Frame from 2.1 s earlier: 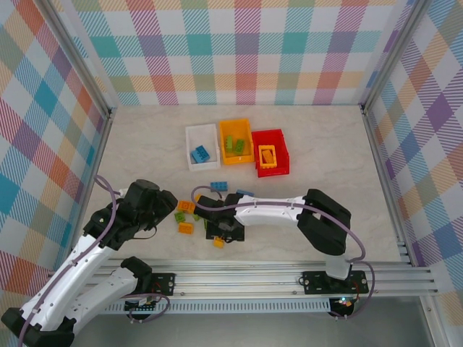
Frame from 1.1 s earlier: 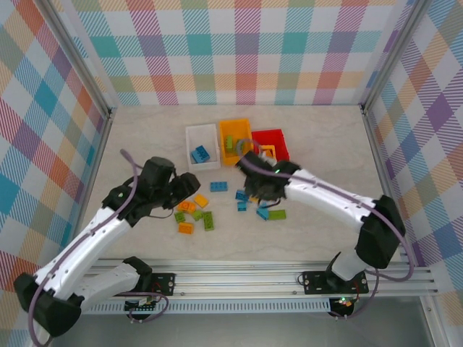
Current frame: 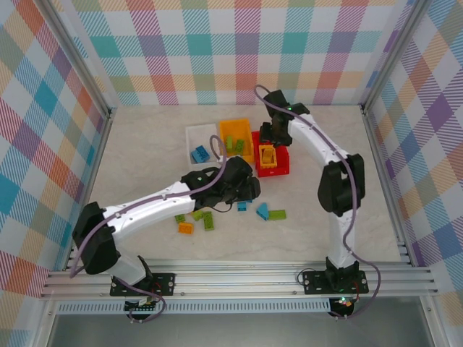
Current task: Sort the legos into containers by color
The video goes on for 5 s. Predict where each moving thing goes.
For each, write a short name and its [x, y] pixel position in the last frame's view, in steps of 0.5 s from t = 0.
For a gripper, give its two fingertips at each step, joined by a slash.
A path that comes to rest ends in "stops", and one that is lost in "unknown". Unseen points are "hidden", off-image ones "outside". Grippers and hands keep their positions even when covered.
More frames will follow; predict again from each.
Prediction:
teal sloped brick: [263, 211] [263, 211] [263, 212] [263, 213] [259, 206] [243, 187] [221, 162] [208, 146] stops
robot's left gripper: [239, 190]/[255, 188] [253, 203]/[274, 203] [255, 207]/[274, 206] [254, 211]/[268, 209] [252, 211]/[261, 210] [213, 160]/[222, 157] [198, 142]/[206, 140] [195, 142]/[209, 137] [187, 137]/[201, 131] [188, 183]/[204, 181] [211, 198]/[225, 197]
robot's right gripper: [265, 140]/[279, 141] [290, 167]/[308, 170] [295, 180]/[312, 183] [294, 182]/[310, 186] [293, 184]/[309, 187] [259, 184]/[273, 182] [223, 174]/[237, 169] [223, 173]/[237, 168] [241, 178]/[257, 177] [251, 198]/[268, 200] [273, 207]/[287, 219]

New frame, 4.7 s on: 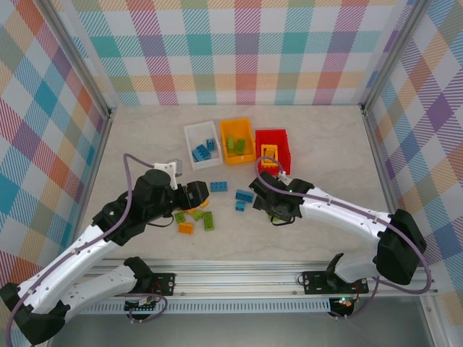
long green brick: [277, 215] [277, 215] [278, 215] hidden [244, 143] stops
robot's left gripper: [193, 190]/[208, 188] [215, 197]/[229, 196] [215, 197]/[229, 196] [191, 194]/[208, 190] [194, 183]/[211, 179] [192, 185]/[210, 181] [168, 197]/[184, 188] [162, 214]/[175, 204] [221, 203]/[241, 202] [229, 206]/[247, 209] [229, 199]/[237, 200]
robot's right gripper: [262, 202]/[281, 210] [272, 210]/[284, 223] [271, 215]/[278, 223] [243, 179]/[250, 182] [236, 144]/[242, 145] [230, 138]/[243, 139] [218, 150]/[234, 146] [211, 200]/[223, 190] [255, 195]/[274, 190] [277, 202]/[296, 200] [273, 202]/[292, 200]

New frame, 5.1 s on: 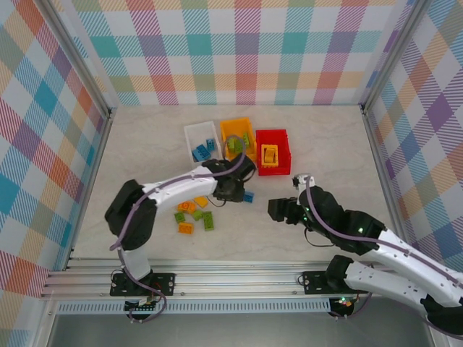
small teal brick: hidden [200, 144] [194, 142] stops
orange rounded brick: [186, 207] [186, 207] [186, 207] [186, 207] [186, 207] [186, 207] [186, 207] hidden hidden [279, 147] [280, 147]
robot's left gripper: [227, 194]/[235, 195] [203, 139]/[210, 137] [192, 143]/[205, 139] [177, 141]/[192, 134] [133, 189]/[150, 177] [126, 202]/[142, 189] [126, 203]/[143, 190] [132, 202]/[149, 189] [185, 191]/[202, 183] [219, 187]/[236, 183] [216, 187]/[234, 183]
robot's right gripper: [270, 202]/[289, 200] [233, 178]/[251, 175] [226, 173]/[243, 170] [198, 200]/[212, 187] [190, 215]/[199, 198] [186, 213]/[191, 199] [185, 211]/[189, 203] [188, 198]/[192, 191] [260, 140]/[267, 138] [274, 143]/[282, 143] [269, 137]/[284, 136]

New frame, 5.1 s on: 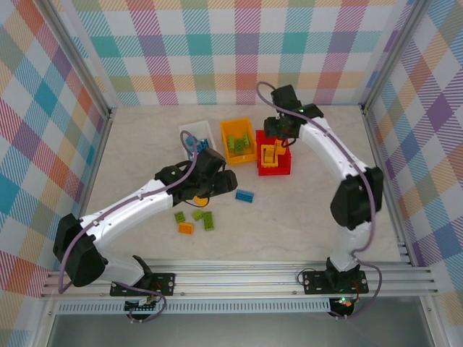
small green brick: [179, 217] [179, 217] [179, 217] [179, 217] [179, 217] hidden [235, 142] stops
robot's left gripper: [215, 187]/[232, 182] [201, 193]/[218, 187] [168, 216]/[186, 207] [171, 220]/[188, 214] [174, 220]/[182, 218] [194, 168]/[202, 165] [234, 136]/[243, 135] [230, 137]/[245, 135] [177, 155]/[193, 149] [134, 207]/[148, 198] [134, 210]/[148, 201]
robot's right gripper: [270, 131]/[285, 130] [261, 174]/[276, 171] [242, 226]/[255, 218] [227, 230]/[241, 220] [224, 230]/[238, 220] [248, 177]/[266, 174] [257, 158]/[275, 160] [258, 166]/[276, 167] [218, 209]/[234, 201] [193, 207]/[207, 198] [198, 203]/[205, 199]

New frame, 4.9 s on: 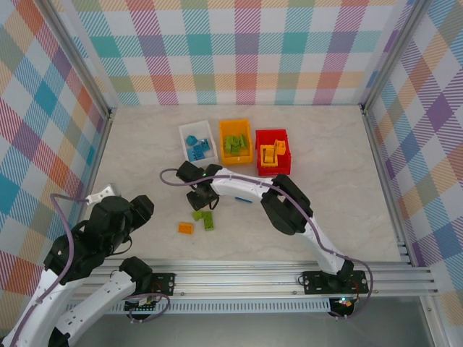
narrow blue brick: [245, 196] [245, 196] [245, 196] [245, 196] [245, 196] [245, 196] hidden hidden [197, 145] stops
robot's left gripper: [134, 210]/[148, 200] [161, 204]/[175, 196] [200, 198]/[215, 193] [208, 200]/[223, 197] [224, 197]/[242, 190] [242, 204]/[254, 187] [244, 201]/[247, 193] [219, 173]/[222, 169] [196, 140]/[200, 138] [193, 147]/[203, 141] [176, 141]/[190, 131]
robot's right gripper: [197, 204]/[205, 198] [210, 187]/[217, 183] [271, 155]/[278, 155] [264, 140]/[276, 140] [267, 136]/[284, 136] [275, 171]/[292, 167] [278, 179]/[294, 174] [271, 183]/[285, 179] [230, 182]/[244, 176] [229, 179]/[243, 174] [210, 211]/[224, 198]

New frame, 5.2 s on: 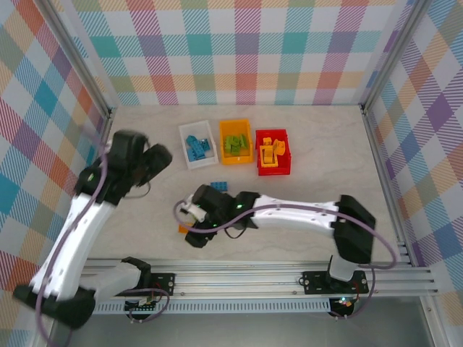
orange rectangular brick: [186, 228] hidden hidden hidden hidden hidden [282, 161] stops
wide blue brick: [218, 187] [218, 187] [218, 187] [218, 187] [218, 187] [218, 187] [218, 187] [218, 187] [218, 187] [220, 187] [213, 176]
robot's left gripper: [149, 168]/[166, 155] [103, 214]/[120, 197] [103, 216]/[120, 199] [122, 209]/[137, 195] [205, 191]/[220, 185] [221, 188]/[237, 184] [211, 190]/[229, 185] [205, 198]/[224, 189] [212, 192]/[221, 175] [214, 192]/[218, 179] [208, 177]/[211, 171]
robot's right gripper: [190, 237]/[202, 220] [181, 240]/[189, 222] [185, 232]/[188, 222] [190, 217]/[194, 209] [256, 160]/[264, 158] [273, 157]/[284, 157] [268, 147]/[282, 146] [258, 174]/[274, 171] [263, 189]/[278, 185] stops

